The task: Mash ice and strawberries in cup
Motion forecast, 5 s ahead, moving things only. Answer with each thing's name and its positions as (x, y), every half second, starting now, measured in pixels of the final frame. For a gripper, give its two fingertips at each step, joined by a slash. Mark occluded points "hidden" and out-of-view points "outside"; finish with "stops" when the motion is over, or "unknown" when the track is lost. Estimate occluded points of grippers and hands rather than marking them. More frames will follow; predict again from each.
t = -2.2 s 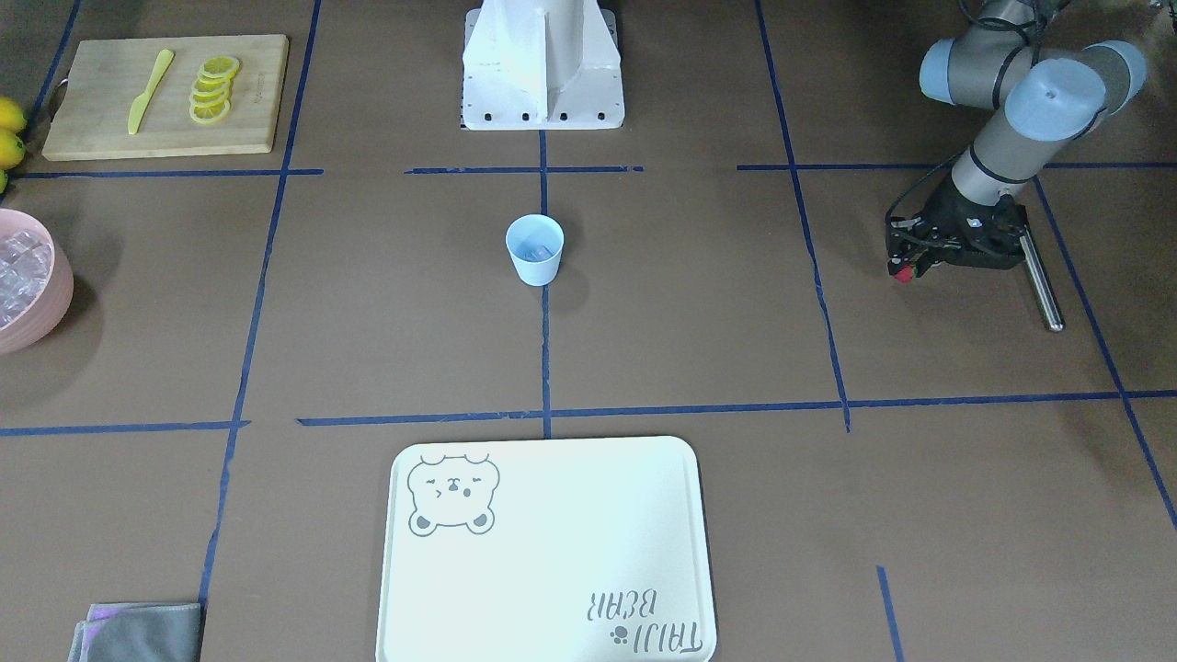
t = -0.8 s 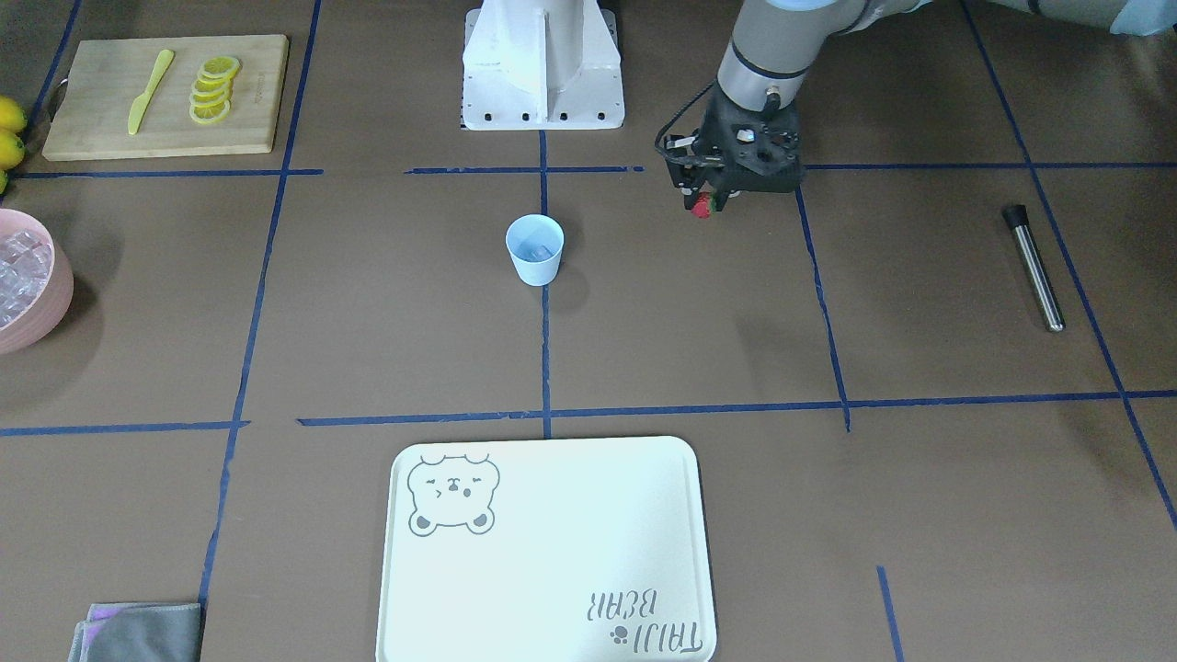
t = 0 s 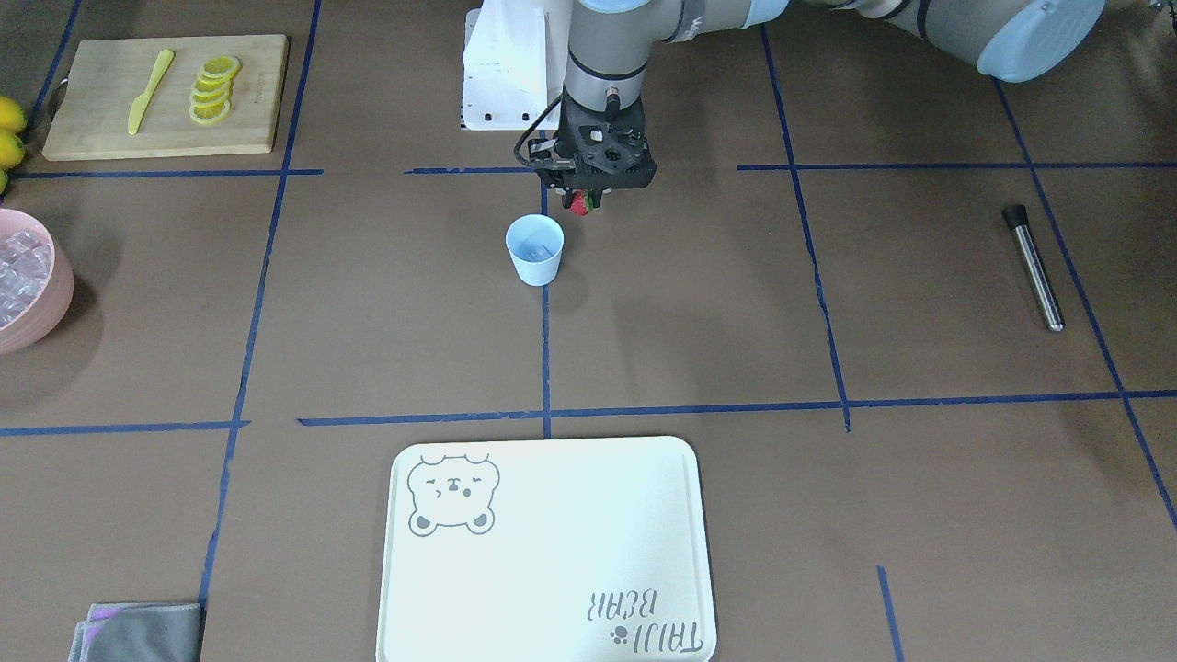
red strawberry: (577, 204) (550, 203) (538, 214) (536, 233) (535, 250) stops
robot's left gripper: (592, 203)/(567, 204) (555, 206)/(530, 208) (542, 201)/(517, 203) (549, 200)/(507, 203) (568, 196)/(499, 200) (675, 222)/(606, 220) (903, 262)/(829, 250) (1137, 266)/(1063, 249) (1175, 241)/(1108, 230) (1165, 272)/(1104, 271) (1097, 299)/(1041, 300)

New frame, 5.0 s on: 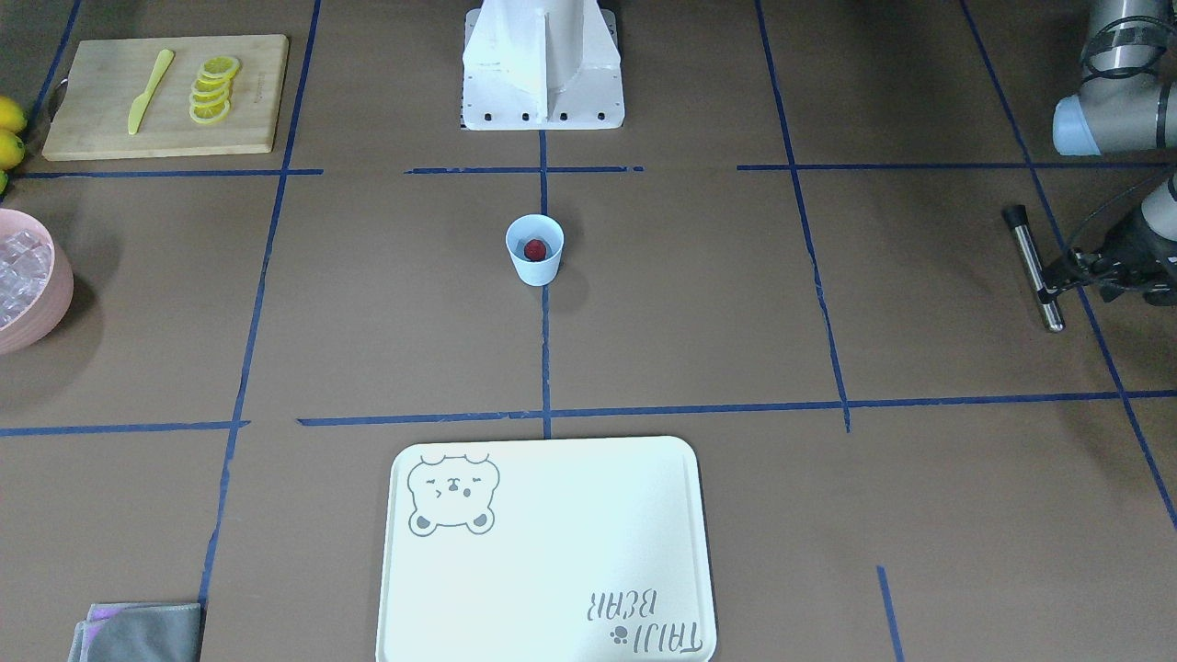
steel muddler with black tip: (1034, 267) (1032, 267) (1031, 267) (1024, 267) (995, 268) (917, 266) (801, 261) (704, 250) (648, 229) (591, 207) (548, 192)
robot's left gripper: (1097, 299)/(1040, 300) (1071, 301)/(1016, 301) (1057, 301)/(1009, 300) (1034, 305)/(1018, 305) (1014, 309)/(996, 306) (951, 311)/(930, 298) (857, 282)/(836, 262) (667, 267)/(653, 244) (547, 185)/(536, 164) (545, 182)/(534, 162) (537, 182)/(527, 162)

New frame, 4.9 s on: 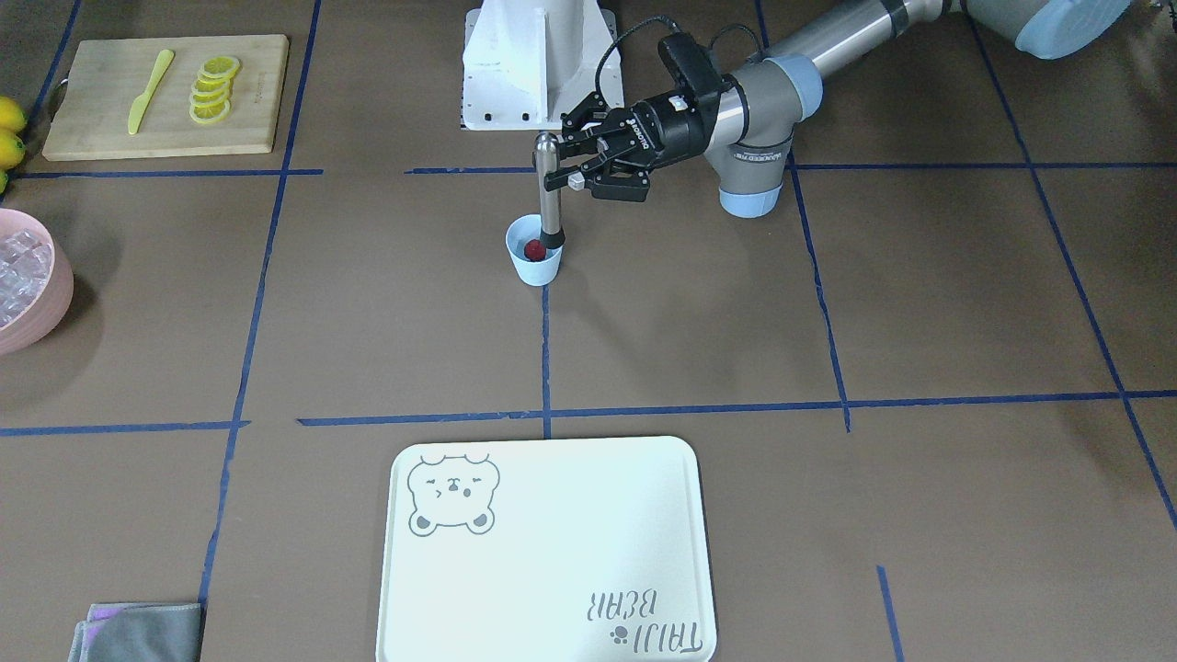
steel muddler with black tip: (550, 191) (543, 195) (537, 199) (532, 199) (528, 197) (537, 201) (549, 207) (560, 212) (629, 218) (715, 225) (837, 221)
robot's left gripper: (540, 183)/(529, 163) (522, 173)/(511, 153) (518, 182)/(508, 163) (521, 199)/(510, 181) (517, 190)/(506, 172) (515, 167)/(504, 148) (522, 178)/(510, 158) (538, 201)/(523, 183) (582, 252)/(566, 237) (660, 257)/(641, 243) (828, 262)/(803, 251)

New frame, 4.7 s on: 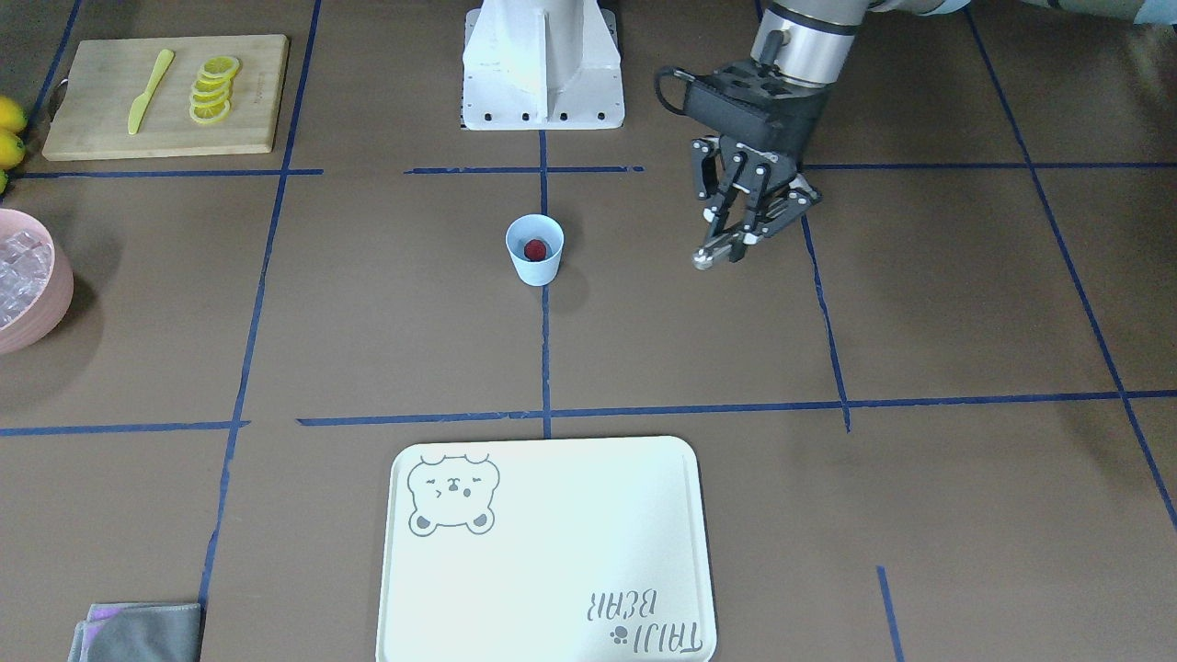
steel muddler with black tip: (754, 228) (904, 215) (1053, 202) (1096, 212) (1107, 229) (1096, 242) (1067, 252) (1039, 261) (1038, 268) stops
robot's left gripper: (731, 263)/(710, 250) (915, 259)/(888, 250) (1086, 250)/(1059, 248) (1125, 239)/(1102, 239) (1129, 271)/(1107, 271) (1116, 291)/(1096, 292) (1062, 294)/(1043, 295) (1046, 300)/(1028, 300) (1047, 306)/(1029, 305) (1056, 306)/(1026, 305) (1073, 306)/(1015, 304)

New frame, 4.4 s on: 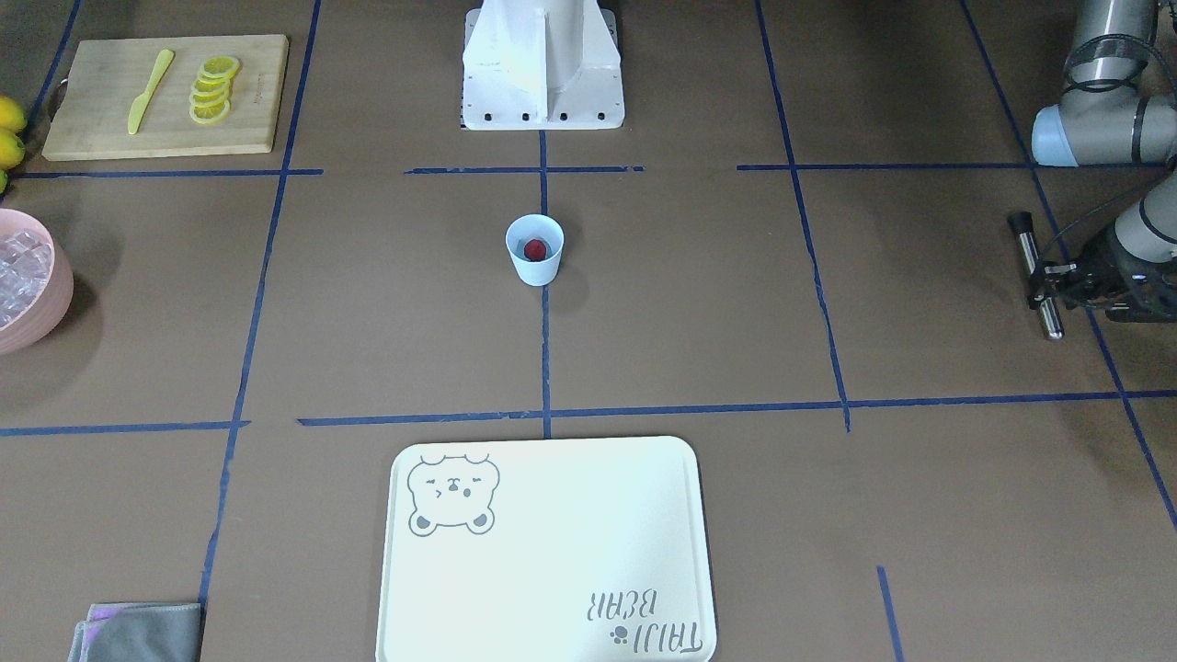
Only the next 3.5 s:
robot's left gripper: (1051, 306)/(1030, 306) (1074, 305)/(1015, 304) (1099, 304)/(1039, 297) outside/(1140, 262) outside outside outside outside

